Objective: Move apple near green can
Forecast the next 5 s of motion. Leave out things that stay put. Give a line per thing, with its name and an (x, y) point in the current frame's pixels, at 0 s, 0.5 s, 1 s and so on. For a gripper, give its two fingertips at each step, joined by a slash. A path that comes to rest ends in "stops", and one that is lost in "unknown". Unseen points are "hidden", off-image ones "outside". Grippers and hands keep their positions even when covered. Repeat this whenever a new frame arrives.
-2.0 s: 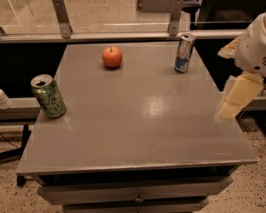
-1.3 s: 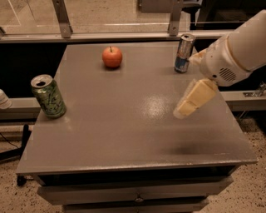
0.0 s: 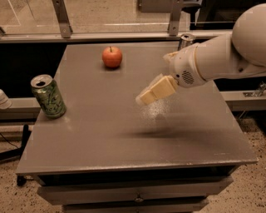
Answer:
red apple: (112, 57) (112, 57) (112, 57) (112, 57) (112, 57) (112, 58) (113, 58) (115, 62) (110, 67) (98, 74) (79, 82)
robot gripper: (138, 101)/(164, 57) (125, 92)/(154, 54) (112, 84)/(143, 50) (105, 75)/(138, 46) (102, 69)/(135, 45) (101, 62)/(126, 45) (103, 59)/(119, 49) (106, 63)/(121, 51) (101, 70)/(116, 55) (89, 78)/(104, 60) (69, 88)/(84, 66)

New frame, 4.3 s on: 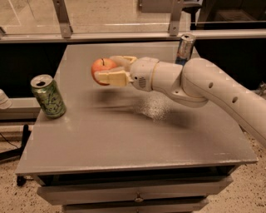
red apple: (104, 72) (85, 79) (74, 88) (69, 97) (65, 102) (65, 105) (65, 106) (66, 105) (68, 104) stops
green can: (49, 97) (49, 97) (49, 97) (48, 96) (46, 95) (43, 94) (42, 94) stops
robot gripper: (95, 75)/(111, 58) (76, 85)/(91, 64) (65, 95)/(79, 72) (59, 104)/(73, 80) (55, 110)/(69, 86) (54, 113)/(69, 89) (55, 114)/(69, 91) (57, 118)/(78, 88) (59, 123)/(87, 85) (70, 125)/(103, 82) (98, 120)/(131, 80)

